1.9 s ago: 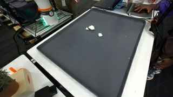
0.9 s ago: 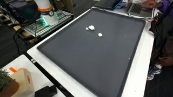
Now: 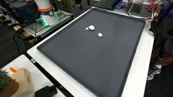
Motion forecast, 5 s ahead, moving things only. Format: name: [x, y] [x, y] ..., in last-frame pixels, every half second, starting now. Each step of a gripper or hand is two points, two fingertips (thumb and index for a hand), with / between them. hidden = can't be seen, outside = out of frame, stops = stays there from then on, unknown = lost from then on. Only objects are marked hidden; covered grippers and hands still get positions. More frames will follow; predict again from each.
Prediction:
seated person's left hand: [149, 5]/[145, 8] [149, 5]/[146, 7] [150, 4]/[146, 7] [150, 5]/[146, 7] [150, 5]/[146, 8] [150, 5]/[146, 7] [149, 3]/[145, 5] [146, 4]/[140, 3] [147, 4]/[143, 6] stops
gripper: [82, 10]/[89, 6] [82, 15]/[90, 11] [84, 16]/[91, 12] [85, 19]/[91, 16] [84, 19]/[91, 15] [86, 19]/[93, 15] [86, 18]/[94, 15] [86, 18]/[95, 15] [87, 20]/[95, 16] [88, 24]/[94, 20] [87, 25]/[94, 21]

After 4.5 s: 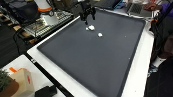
seated person's left hand: [148, 5]/[143, 7] [148, 5]/[143, 7] [148, 5]/[143, 7] [147, 4]/[143, 6] [145, 5]/[140, 7] [142, 7]/[137, 9] [139, 9]/[134, 11] stops
gripper: [87, 24]/[94, 20] [88, 25]/[94, 21] [90, 23]/[97, 18] [91, 22]/[98, 17] [91, 24]/[98, 19] [92, 25]/[99, 20] [95, 23]/[101, 18] [95, 22]/[102, 17] [96, 19]/[104, 14] [97, 19]/[105, 13] [97, 16]/[105, 10]

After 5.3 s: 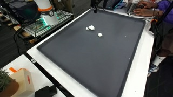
seated person's left hand: [139, 9]/[133, 10] [140, 8]/[134, 9] [140, 8]/[135, 9] [141, 8]/[136, 10] [139, 9]/[134, 10] [139, 9]/[133, 11] [140, 8]/[134, 10] [147, 5]/[143, 4] [149, 6]/[145, 9] stops
seated person's right hand: [144, 7]/[138, 5] [144, 7]/[138, 5] [144, 7]/[137, 5] [145, 7]/[138, 3] [144, 6]/[139, 2] [144, 6]/[140, 2] [144, 6]/[140, 2] outside outside outside outside
gripper: [95, 13]/[104, 8] [94, 12]/[102, 7] [92, 11]/[101, 6] [95, 17]/[103, 11] [97, 19]/[105, 13] [91, 18]/[100, 13] [92, 18]/[101, 12] [92, 26]/[101, 20] [95, 32]/[104, 25] [96, 33]/[105, 26] [102, 34]/[111, 27]

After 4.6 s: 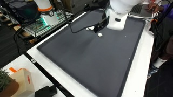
gripper: [96, 33]/[105, 26] [103, 34]/[112, 27] [105, 37]/[113, 30] [96, 32]/[104, 27] [93, 29]/[101, 23] [94, 29]/[102, 23] [97, 34]/[105, 28] [100, 30]/[105, 25] [99, 24]/[105, 20] [99, 23]/[105, 20] [95, 13]/[102, 10]

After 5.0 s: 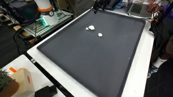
white plastic knife: hidden hidden hidden [78, 3] [79, 4] [78, 6] [75, 8] [74, 9] [74, 9] [79, 9] [88, 11]
standing person's hand: outside outside outside [82, 4]/[78, 8] [79, 5]/[78, 9] [75, 7]/[77, 10] [75, 6]/[76, 10] [77, 4]/[78, 6] outside outside outside
gripper: [95, 13]/[102, 10] [81, 7]/[89, 5] [79, 7]/[87, 5] [76, 2]/outside [75, 2]/outside [73, 5]/[79, 2] [74, 7]/[74, 7] [73, 8]/[74, 8] [73, 8]/[74, 8] [80, 8]/[80, 8] [89, 10]/[90, 9]

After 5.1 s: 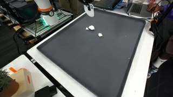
white plastic knife: [89, 11] [90, 17] [94, 19] [99, 22] [100, 26] [99, 27] [99, 28] [100, 28] [100, 30] [100, 31] [100, 31]
gripper: [90, 11]/[90, 10] [90, 17]/[91, 17] [95, 18]/[95, 18] [100, 23]/[100, 22] [101, 25]/[101, 25] [99, 27]/[100, 27] [99, 28]/[100, 28] [100, 28]/[100, 28] [100, 29]/[100, 29] [100, 30]/[101, 30] [100, 31]/[100, 31]

